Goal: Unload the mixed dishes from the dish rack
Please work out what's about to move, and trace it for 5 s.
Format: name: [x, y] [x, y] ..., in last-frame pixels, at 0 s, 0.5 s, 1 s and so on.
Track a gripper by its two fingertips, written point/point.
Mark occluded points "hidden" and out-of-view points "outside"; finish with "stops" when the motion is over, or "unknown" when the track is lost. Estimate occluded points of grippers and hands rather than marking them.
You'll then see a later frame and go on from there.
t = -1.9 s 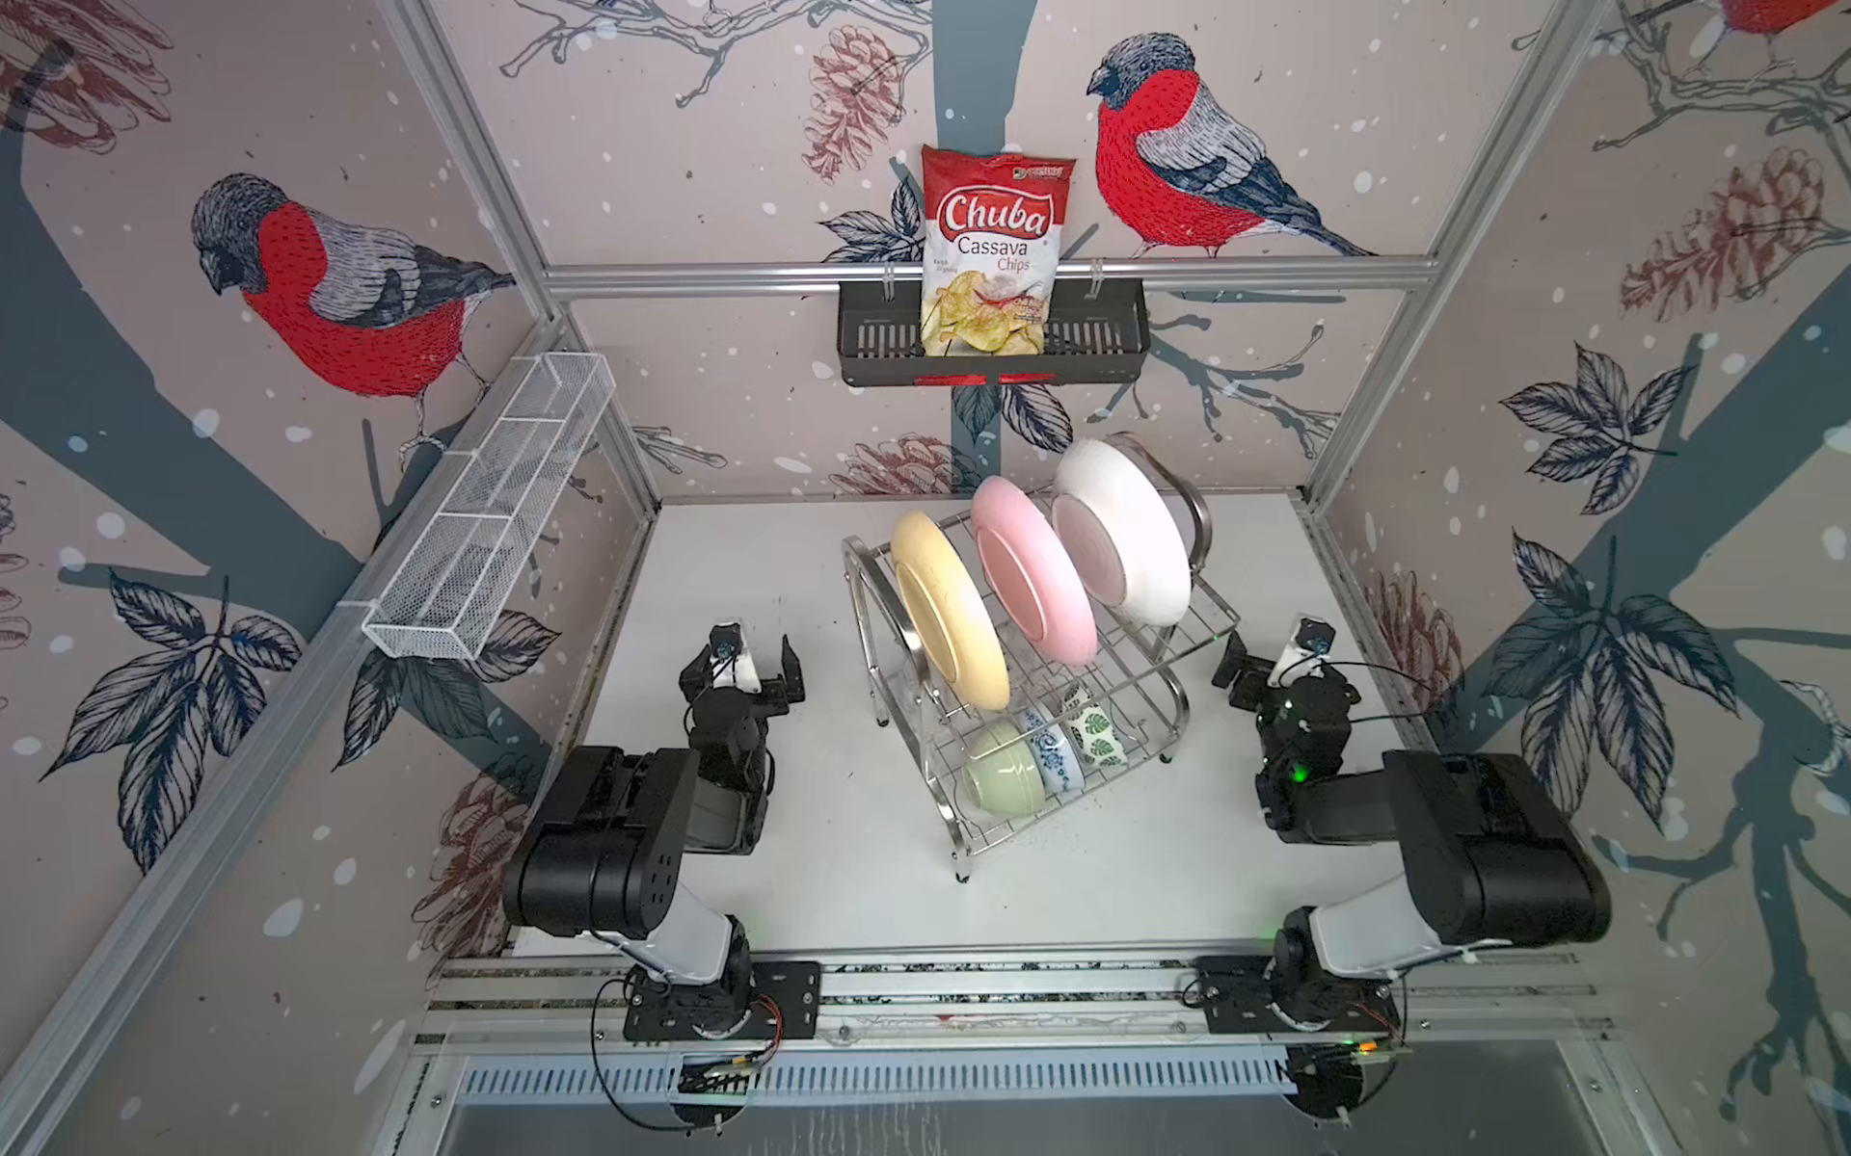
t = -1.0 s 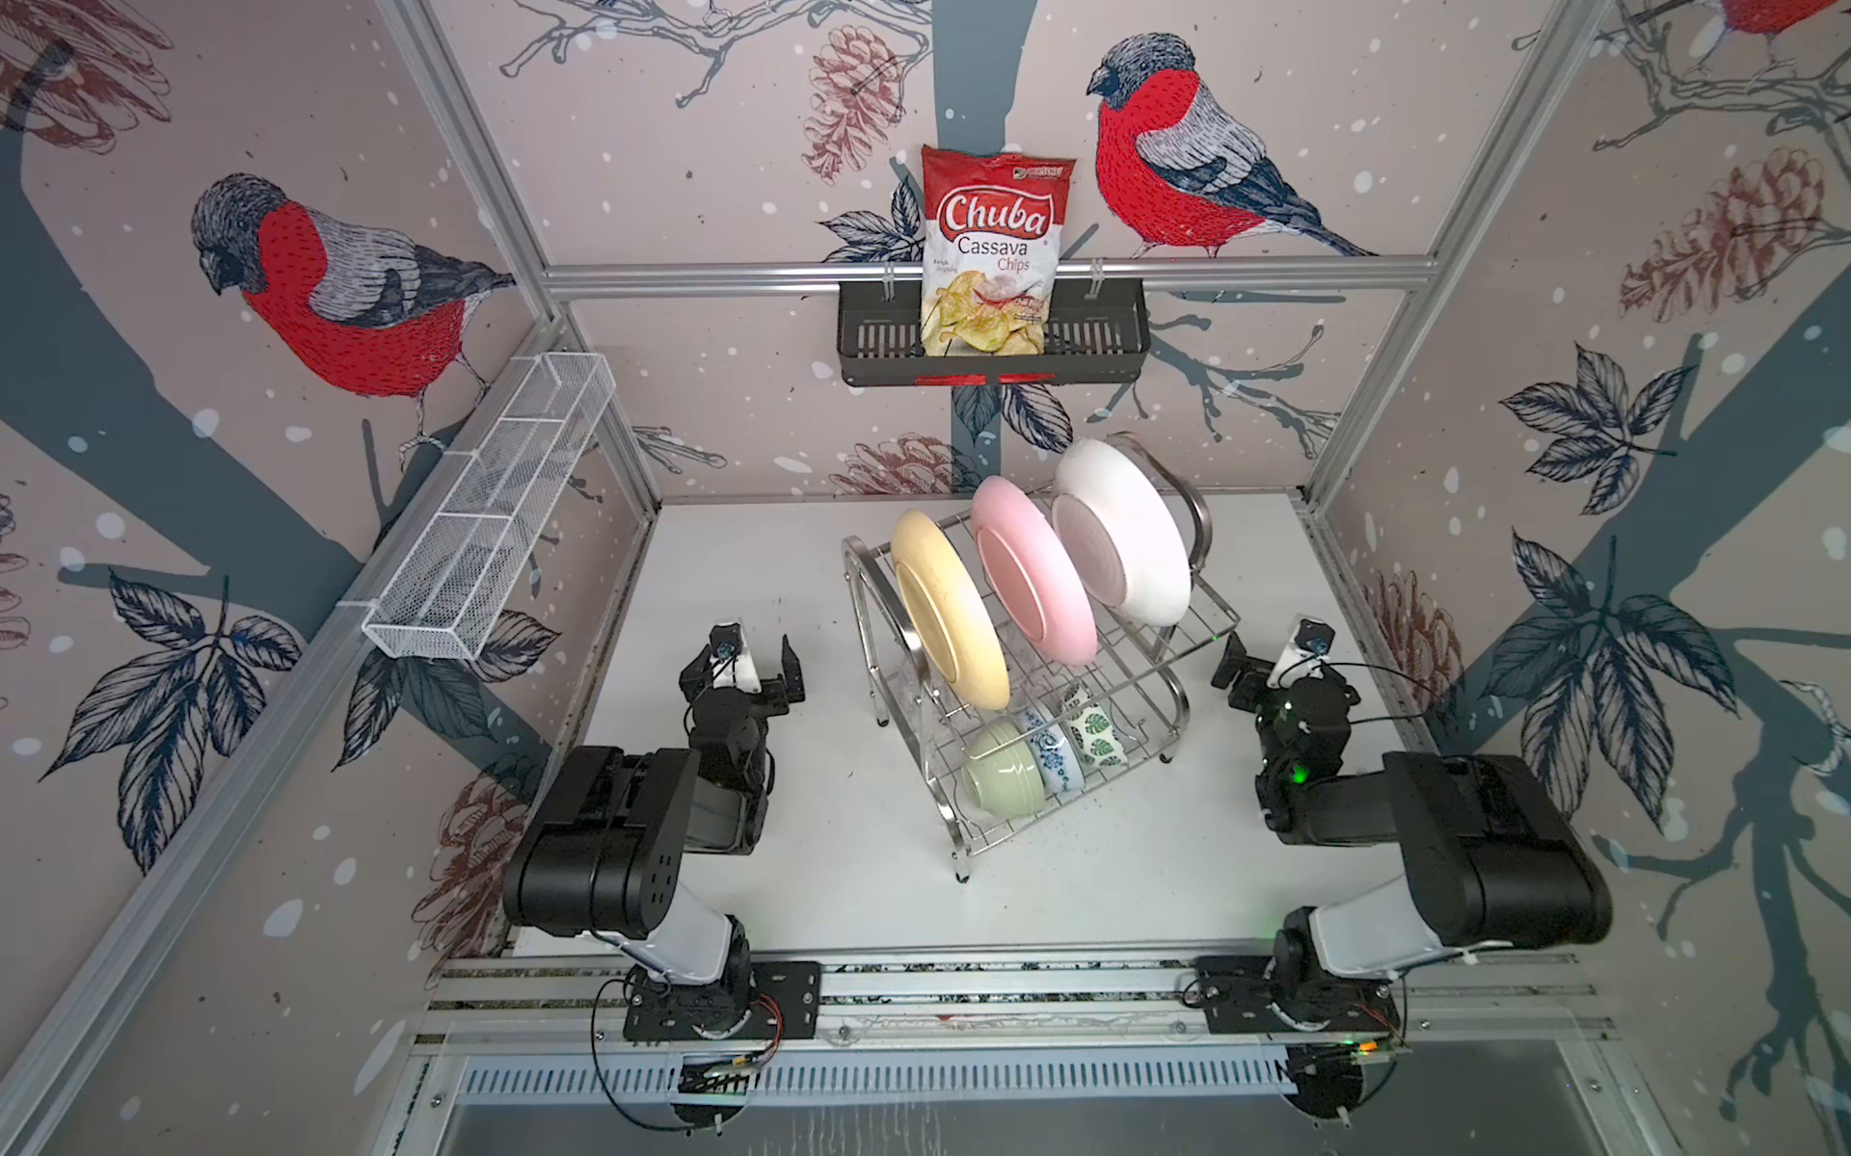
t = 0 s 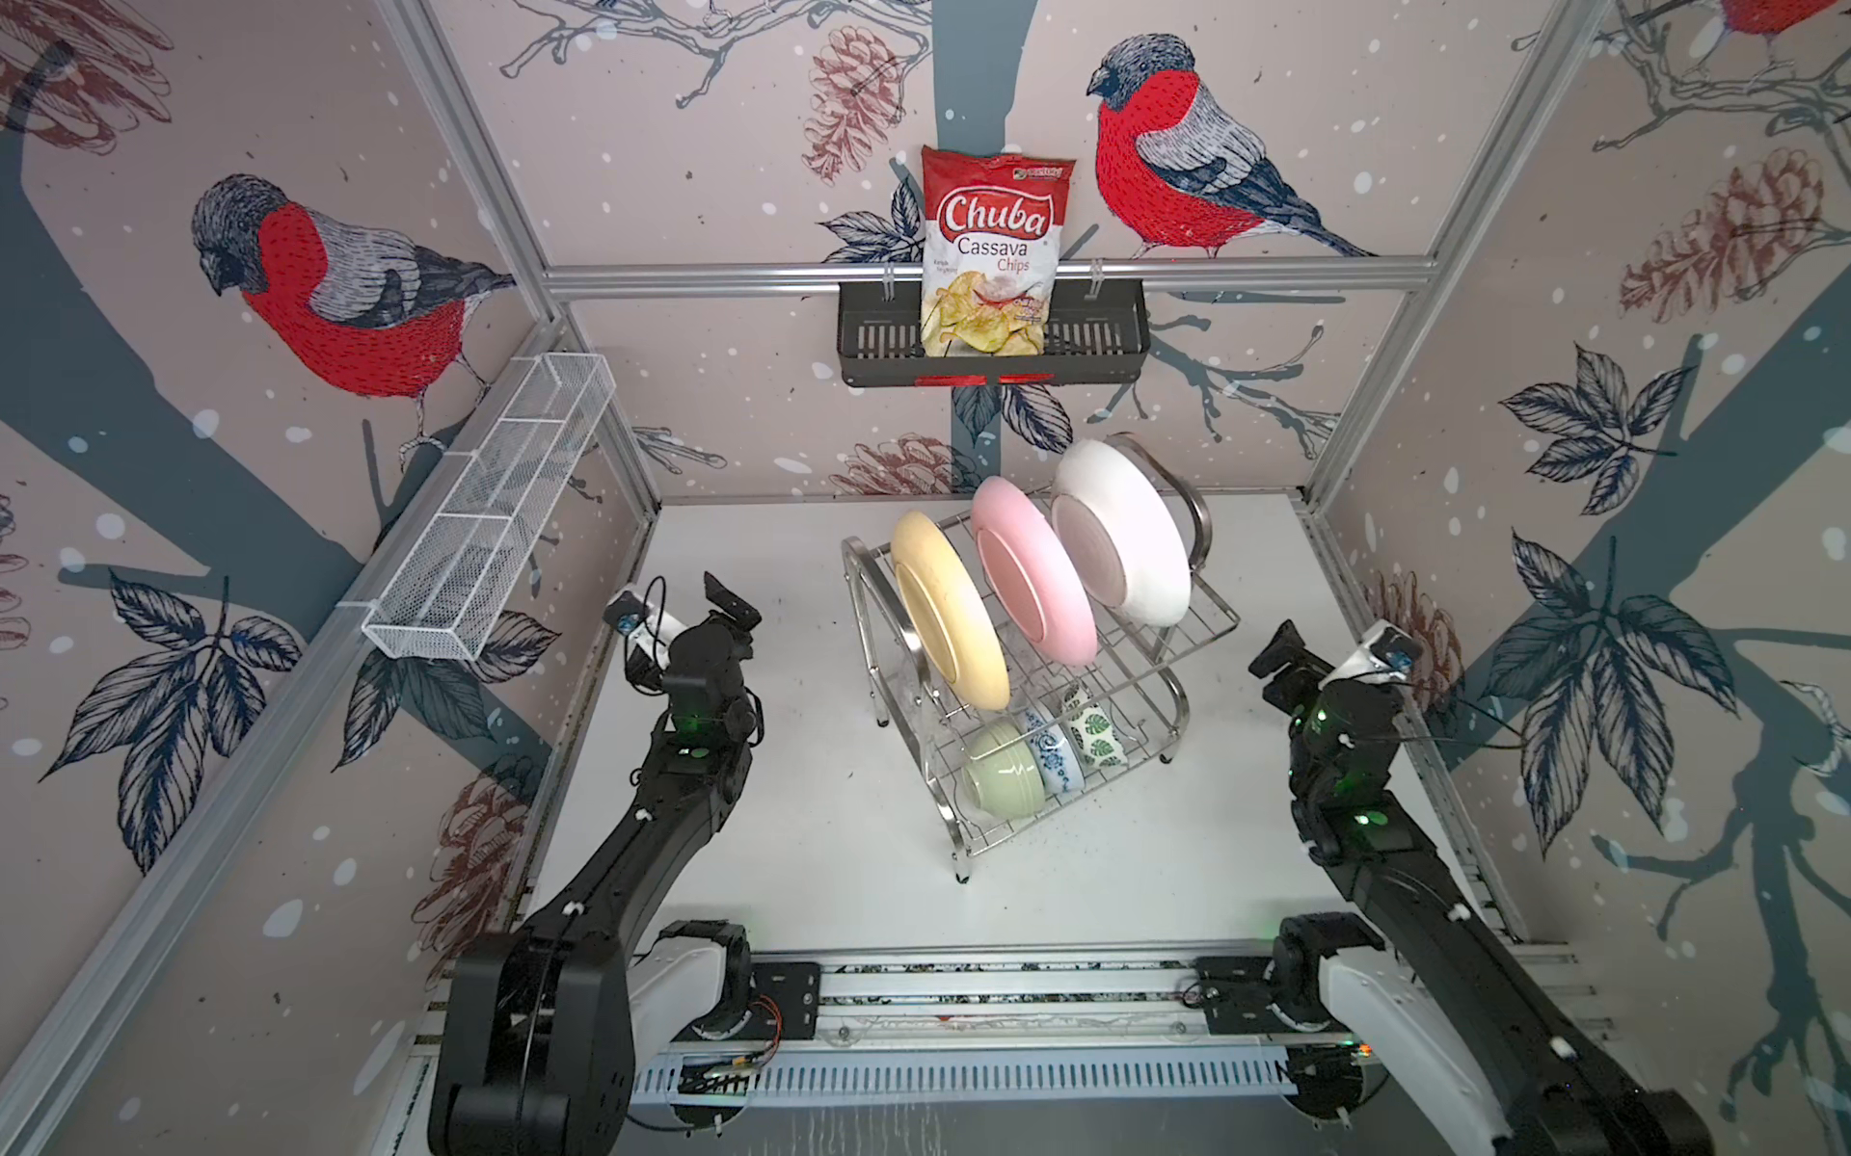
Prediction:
robot's left gripper: [647, 629]/[704, 576] [655, 593]/[693, 542] [699, 553]/[740, 522] [740, 589]/[774, 560] [842, 634]/[887, 614] [823, 657]/[870, 632] [784, 661]/[825, 635] [834, 652]/[880, 634] [880, 636]/[927, 630] [898, 631]/[922, 628] [883, 604]/[895, 603]
robot's right gripper: [1285, 625]/[1357, 669] [1297, 624]/[1357, 661] [1290, 591]/[1309, 600] [1262, 548]/[1284, 553] [1205, 572]/[1226, 572] [1196, 561]/[1216, 561] [1187, 518]/[1207, 517] [1185, 519]/[1211, 518] [1182, 516]/[1206, 514] [1176, 513]/[1193, 511] [1164, 505]/[1178, 503]

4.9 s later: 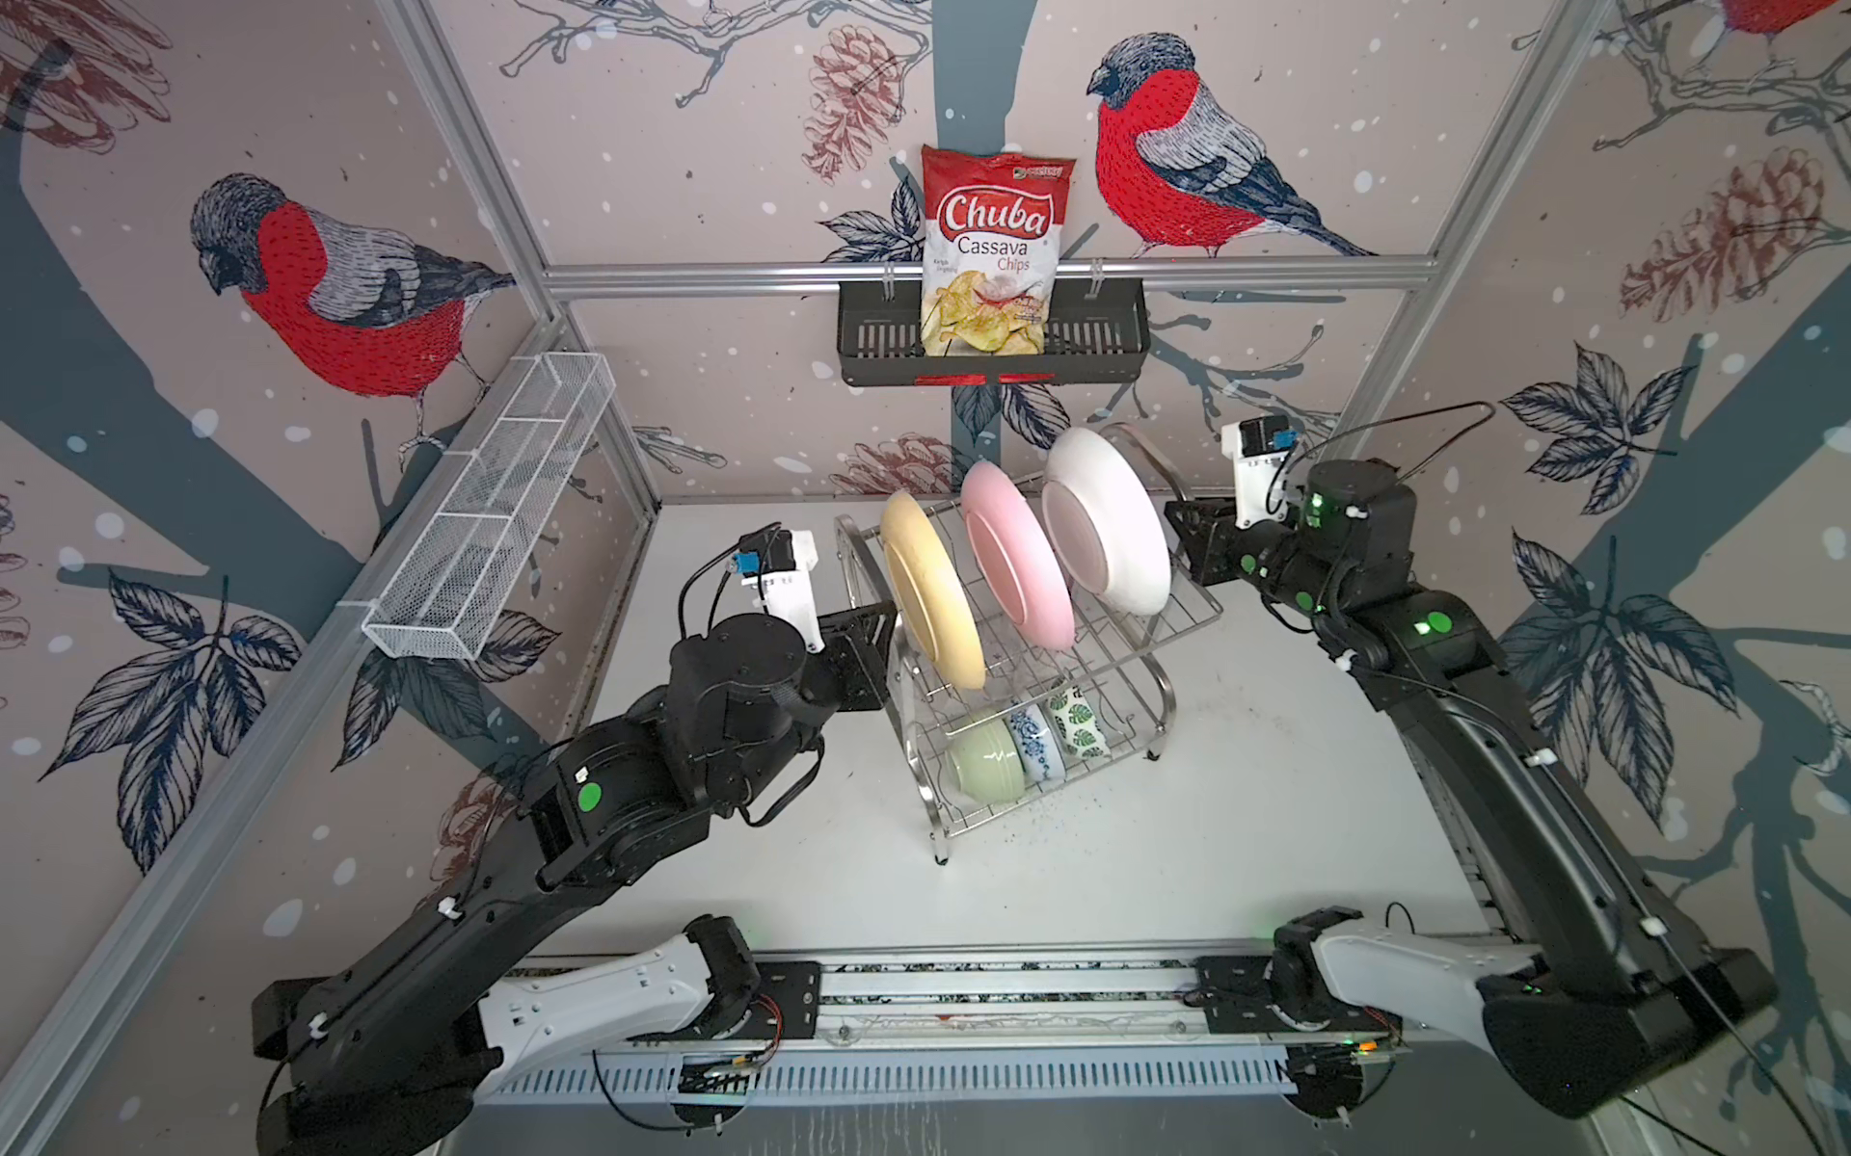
two-tier metal dish rack: [1024, 647] [1017, 616] [1009, 585] [1004, 559] [998, 540] [992, 529] [986, 523] [982, 518] [989, 517] stops
yellow plate: [931, 590] [918, 549] [905, 508] [899, 477] [897, 455] [891, 441] [884, 433] [884, 427] [897, 425] stops
pink plate: [1018, 555] [1005, 522] [992, 490] [983, 464] [978, 444] [972, 431] [964, 426] [962, 423] [975, 425] stops
white plate with black patterned face and orange rim: [1108, 520] [1094, 496] [1081, 472] [1073, 451] [1065, 433] [1056, 422] [1049, 419] [1049, 421] [1062, 425] stops
light green bowl: [986, 760] [969, 723] [952, 685] [943, 656] [939, 635] [934, 621] [926, 615] [921, 609] [927, 609] stops
blue and white patterned bowl: [1035, 746] [1016, 712] [997, 678] [988, 652] [984, 632] [978, 618] [970, 612] [964, 608] [972, 609] stops
green leaf-patterned bowl: [1079, 725] [1061, 696] [1043, 668] [1033, 644] [1027, 626] [1021, 613] [1015, 608] [1011, 607] [1016, 610] stops
robot's left gripper: [880, 609]/[895, 607] [873, 574]/[879, 573] [865, 548]/[867, 548] [862, 521]/[864, 521] [854, 503]/[855, 502] [855, 497]/[856, 496] [856, 491]/[858, 491] [855, 481]/[856, 481] [856, 490]/[857, 490] [855, 497]/[857, 496] [833, 500]/[857, 490]
robot's right gripper: [1166, 508]/[1180, 505] [1157, 493]/[1170, 492] [1144, 472]/[1157, 471] [1136, 452]/[1149, 451] [1126, 430]/[1138, 430] [1118, 420]/[1130, 420] [1113, 421]/[1125, 421] [1110, 427]/[1122, 427] [1130, 437]/[1142, 438] [1137, 426]/[1153, 429] [1156, 422]/[1190, 431]

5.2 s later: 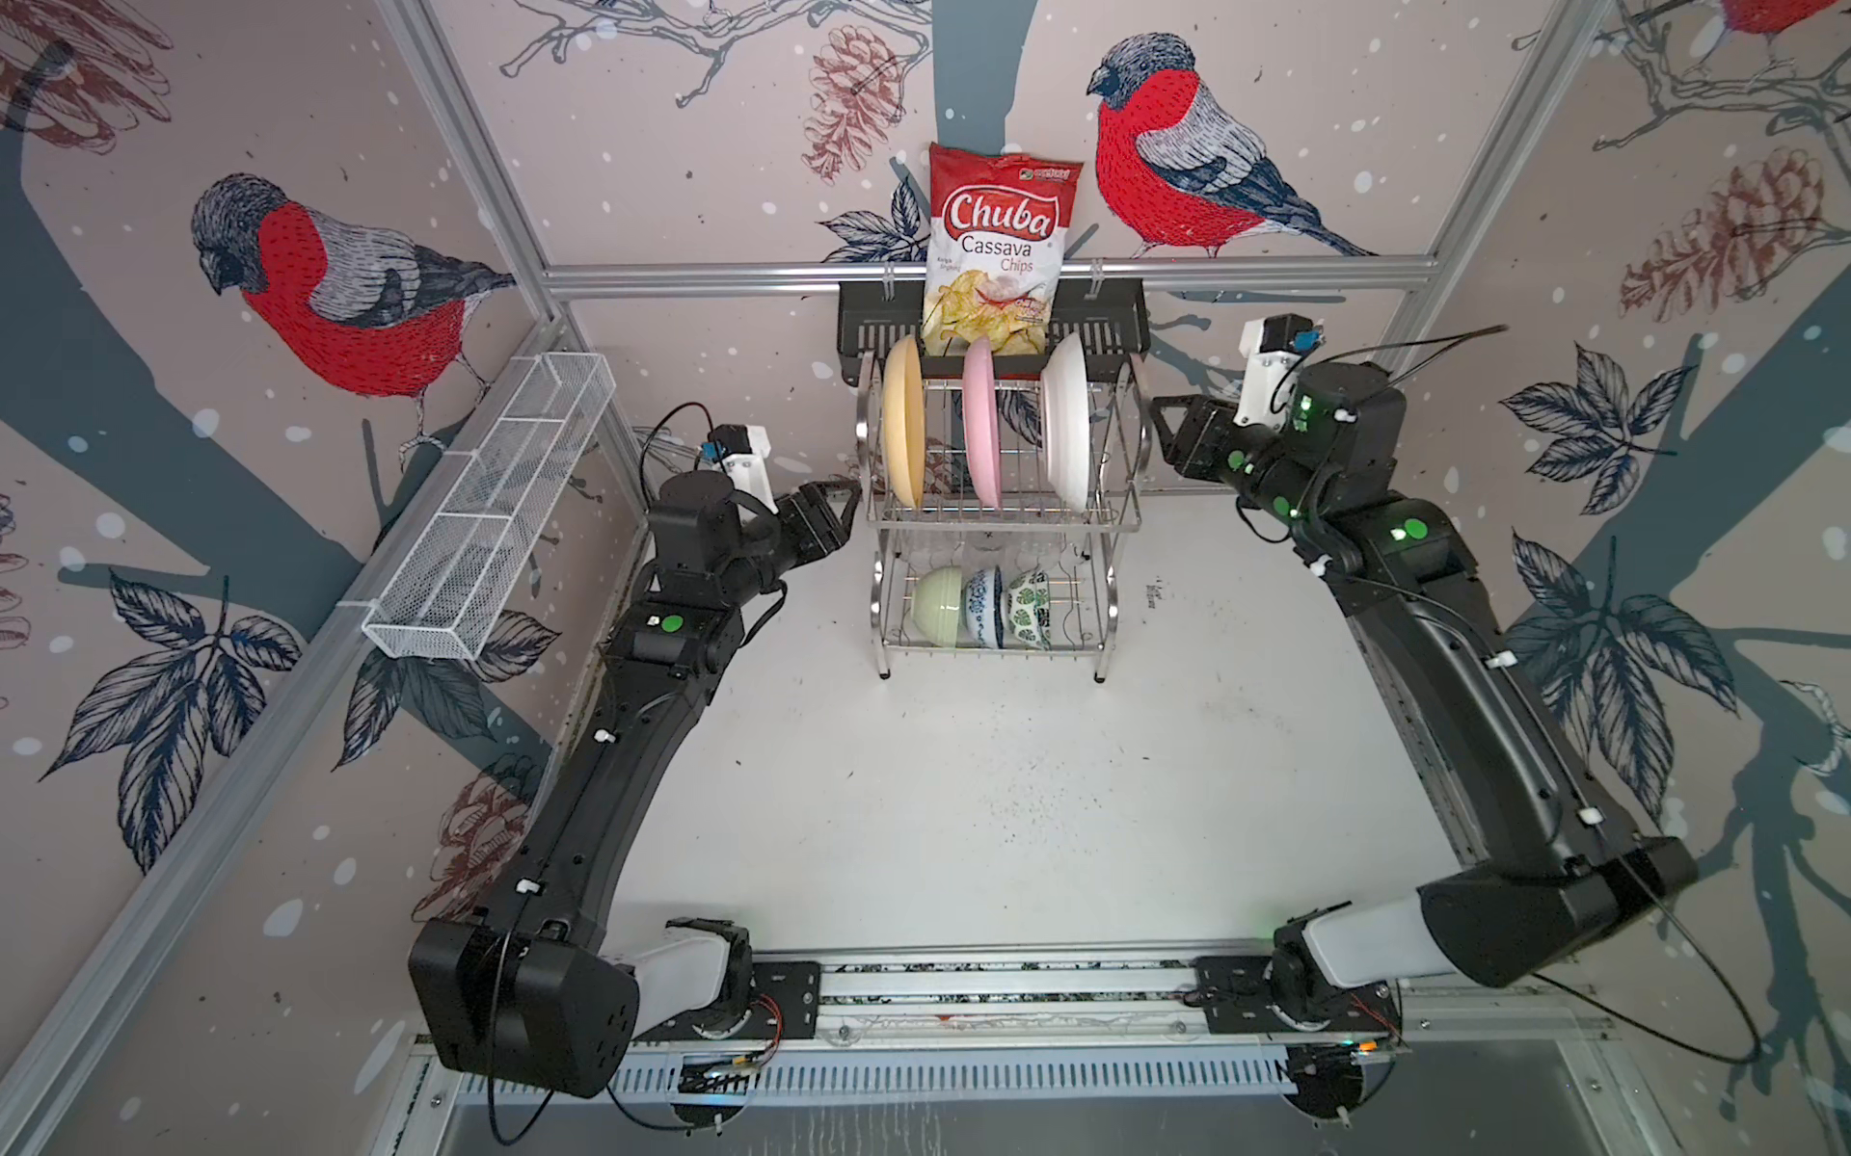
white plate with black patterned face and orange rim: [1064, 422] [1064, 422] [1067, 422] [1073, 422] [1075, 420] [1078, 417] [1087, 384] [1038, 442] [966, 642] [956, 673] [945, 705]
robot's left gripper: [823, 500]/[858, 486] [819, 531]/[855, 515] [826, 551]/[861, 537] [829, 564]/[864, 552] [828, 578]/[863, 566] [824, 584]/[860, 572] [821, 599]/[856, 587] [794, 605]/[851, 586] [768, 612]/[830, 592] [784, 634]/[846, 612] [832, 690]/[880, 676]
robot's right gripper: [1148, 403]/[1183, 409] [1068, 404]/[1099, 401] [1049, 409]/[1068, 408] [1048, 421]/[1059, 420] [1052, 419]/[1061, 418] [1054, 414]/[1061, 414] [1066, 376]/[1074, 376] [1021, 455]/[1029, 452] [950, 682]/[958, 673] [941, 756]/[947, 746] [912, 776]/[916, 767]

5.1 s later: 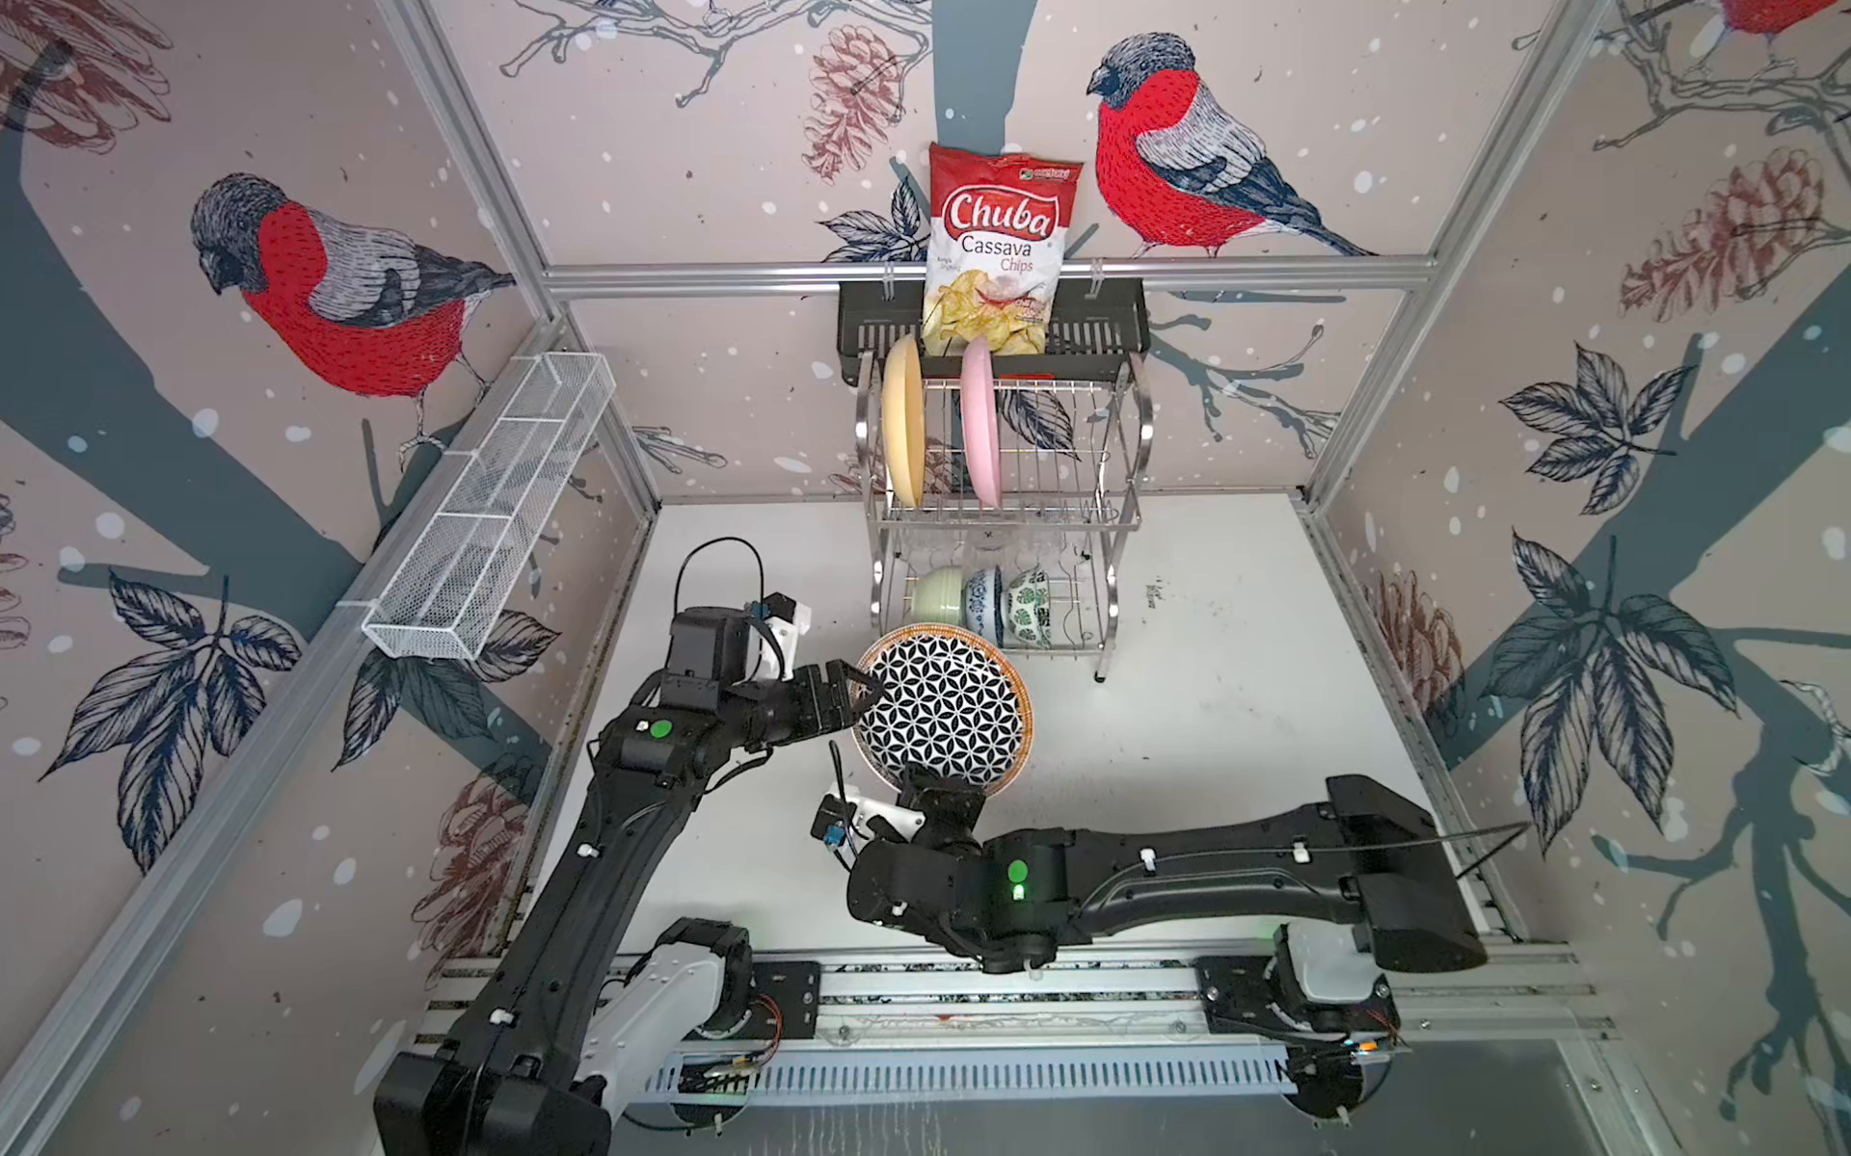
white plate with black patterned face and orange rim: [943, 711] [936, 711] [932, 720] [933, 734] [934, 733] [942, 739] [954, 762] [967, 787] [980, 812] stops
robot's left gripper: [839, 703]/[882, 690] [882, 714]/[886, 713] [882, 722]/[888, 719] [884, 731]/[890, 728] [887, 726]/[893, 724] [891, 726]/[897, 723] [914, 777]/[921, 775] [922, 796]/[929, 793] [924, 807]/[930, 805] [923, 794]/[942, 789] [900, 791]/[929, 784]
robot's right gripper: [907, 774]/[910, 765] [890, 773]/[892, 764] [869, 790]/[884, 754] [846, 833]/[877, 775] [1000, 689]/[1029, 679] [1004, 725]/[1012, 723] [1024, 765]/[1028, 765] [1036, 793]/[1040, 794] [1044, 804]/[1049, 805] [1040, 795]/[1045, 796] [1033, 788]/[1052, 791]

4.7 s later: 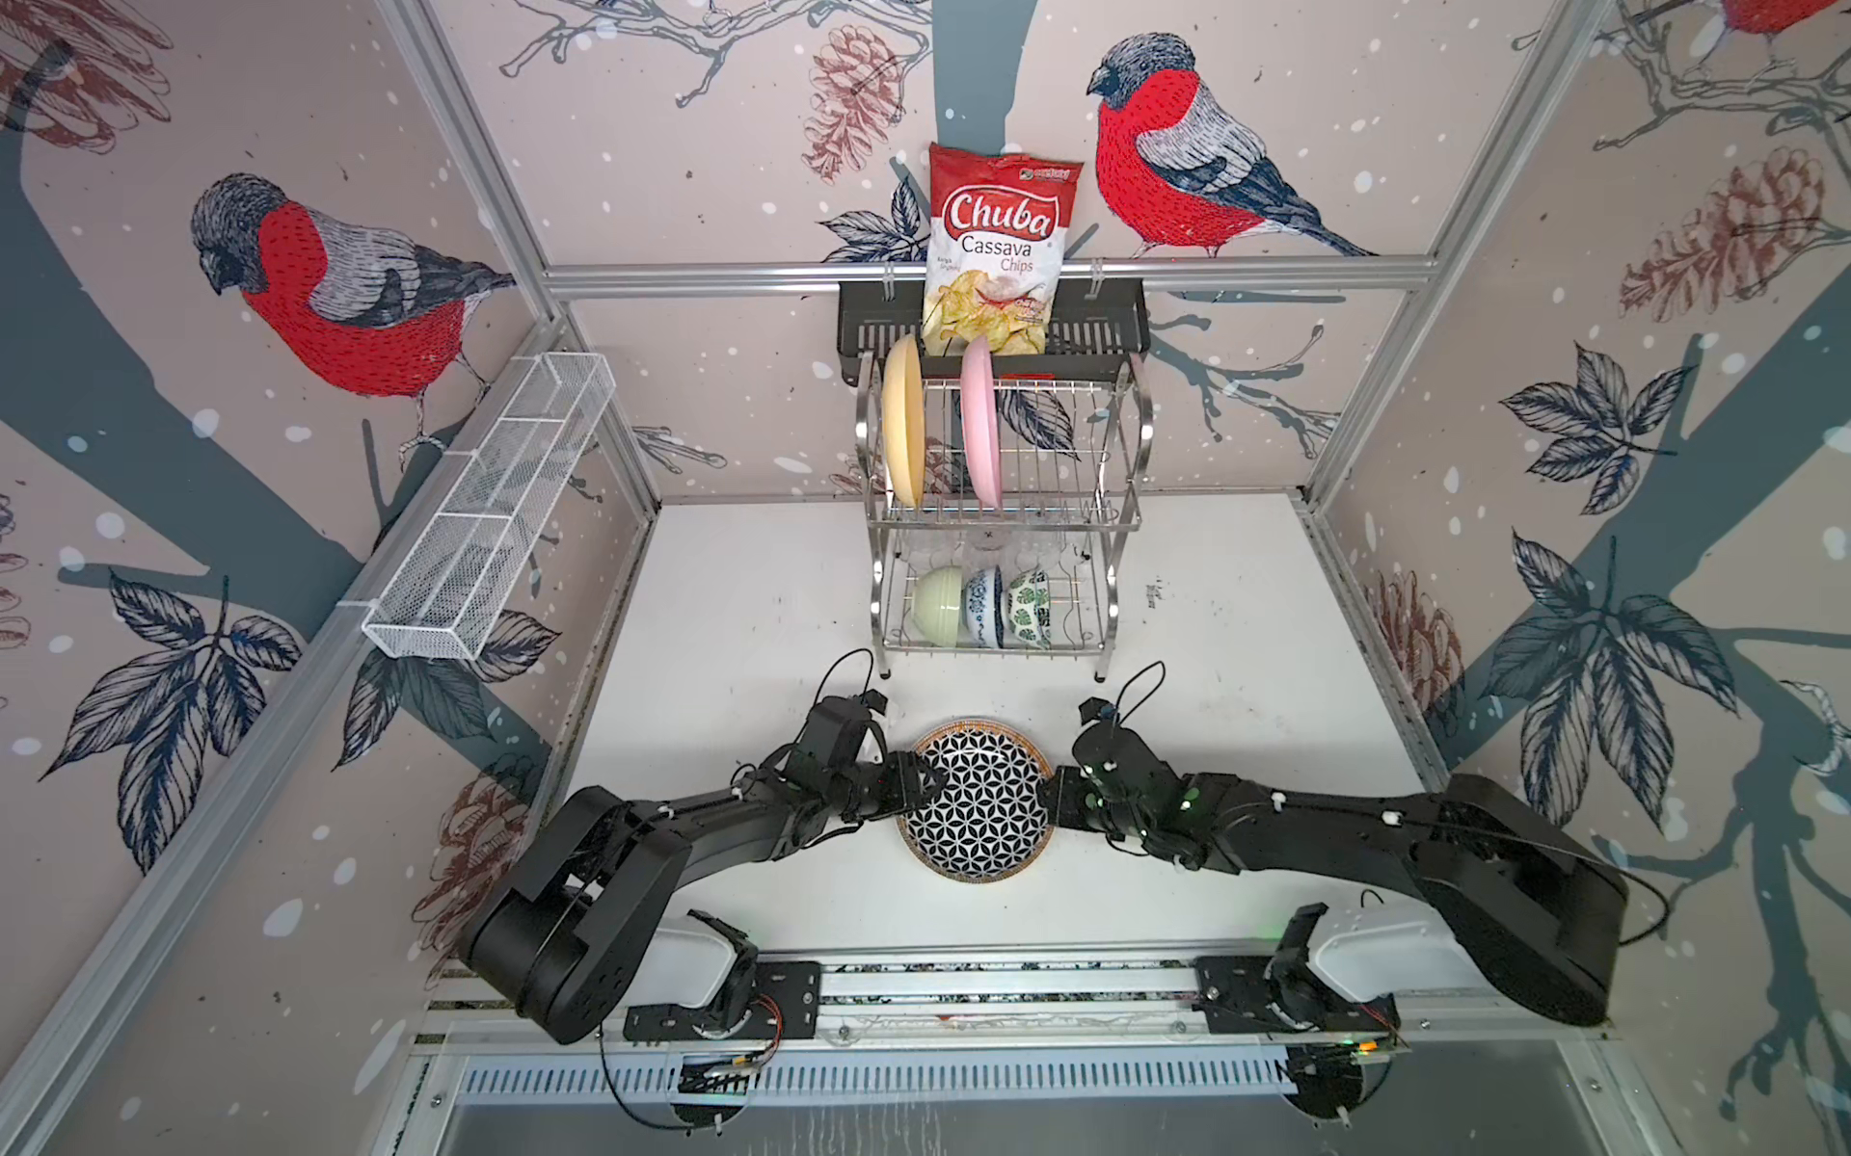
pink plate: [980, 425] [980, 425] [980, 425] [980, 425] [983, 424] [985, 418] [976, 423] [941, 486] [920, 573] [912, 652] [901, 659]
robot's left gripper: [919, 791]/[943, 784] [884, 765]/[920, 756] [806, 623]/[855, 610] [813, 530]/[863, 511] [852, 516]/[889, 500] [863, 511]/[888, 499] [862, 512]/[887, 501] [823, 512]/[869, 494] [764, 519]/[831, 494] [803, 581]/[863, 561] [834, 641]/[850, 636]
robot's right gripper: [1037, 793]/[1045, 794] [1030, 762]/[1063, 767] [1000, 603]/[1039, 595] [958, 440]/[1005, 431] [965, 423]/[1008, 415] [960, 425]/[971, 423] [955, 418]/[967, 416] [930, 455]/[943, 449] [900, 653]/[911, 640] [895, 724]/[901, 712] [885, 721]/[888, 710]

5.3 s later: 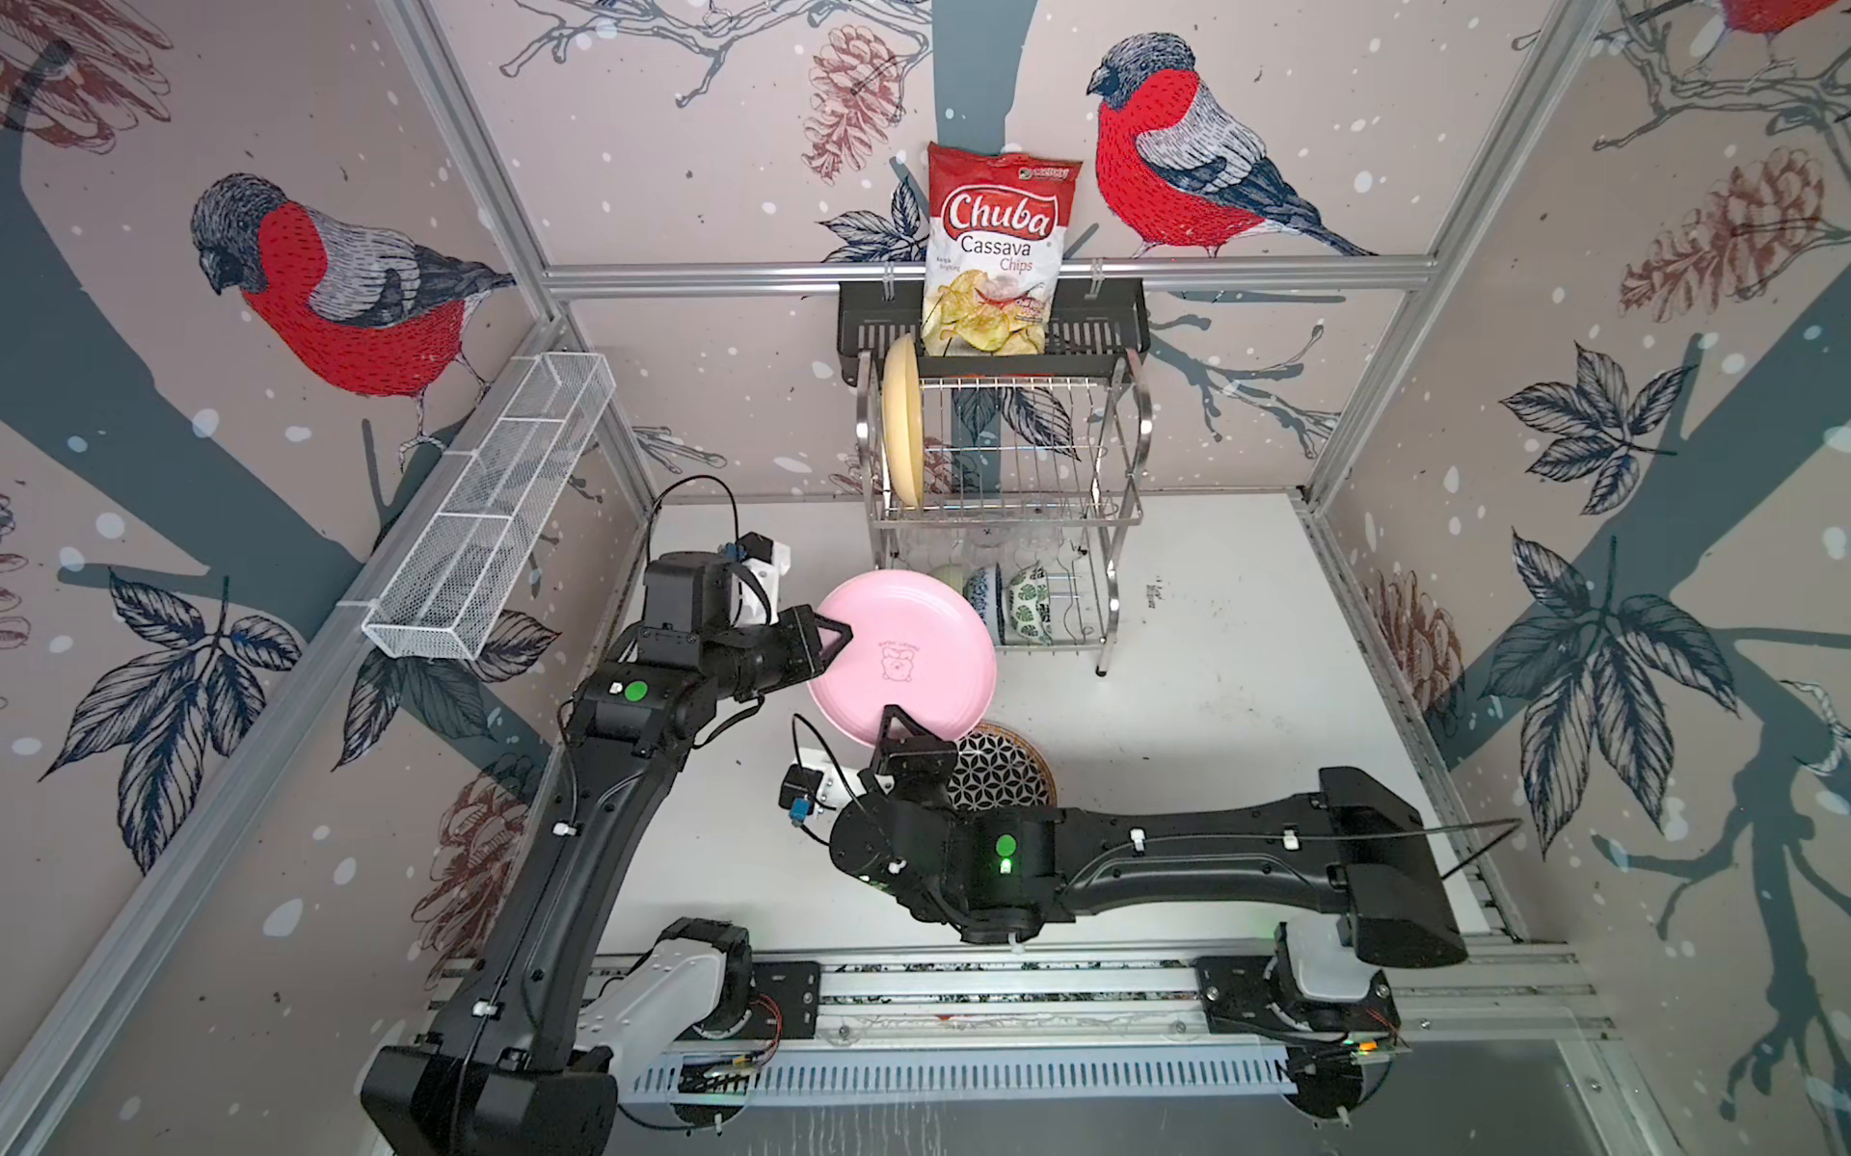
pink plate: [902, 659] [911, 676] [909, 676] [908, 678] [908, 685] [908, 692] [916, 715] [941, 774] [964, 801] [978, 804] [966, 795]
robot's left gripper: [845, 637]/[852, 635] [854, 650]/[861, 647] [857, 647]/[864, 644] [856, 644]/[862, 642] [861, 645]/[868, 643] [860, 657]/[866, 655] [861, 685]/[867, 683] [890, 744]/[896, 742] [895, 773]/[913, 766] [898, 776]/[936, 762] [885, 760]/[928, 744]
robot's right gripper: [886, 719]/[890, 706] [857, 743]/[880, 696] [862, 721]/[894, 671] [969, 655]/[1004, 628] [985, 659]/[1021, 647] [964, 655]/[972, 654] [973, 672]/[977, 671] [996, 741]/[1000, 741] [1025, 780]/[1029, 779] [1045, 769]/[1049, 769] [1028, 760]/[1032, 760]

